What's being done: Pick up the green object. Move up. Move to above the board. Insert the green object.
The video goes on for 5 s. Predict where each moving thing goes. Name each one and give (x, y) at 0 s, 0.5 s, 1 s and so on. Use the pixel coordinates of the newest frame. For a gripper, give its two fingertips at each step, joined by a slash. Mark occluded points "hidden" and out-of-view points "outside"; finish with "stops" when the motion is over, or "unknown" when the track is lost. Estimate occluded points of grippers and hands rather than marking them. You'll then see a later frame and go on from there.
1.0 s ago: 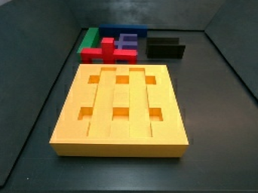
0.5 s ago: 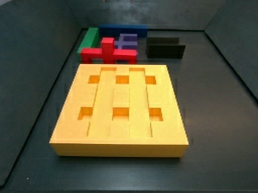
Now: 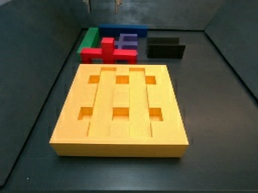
robot gripper: (90, 12)/(116, 13) (77, 17)/(104, 19) (73, 26)/(99, 28) (77, 34)/(102, 37) (78, 42)/(100, 44) (83, 43)/(95, 44) (82, 43)/(94, 45) (82, 41)/(95, 43) (85, 38)/(97, 40) outside outside

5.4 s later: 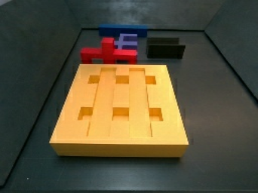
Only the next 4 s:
green rectangular bar: hidden hidden hidden (107, 21) (105, 43) (103, 65) (101, 84) (102, 89) (102, 94)
robot gripper: outside outside outside outside outside outside (90, 84)/(113, 84) (91, 88)/(114, 88) (92, 93)/(114, 93)

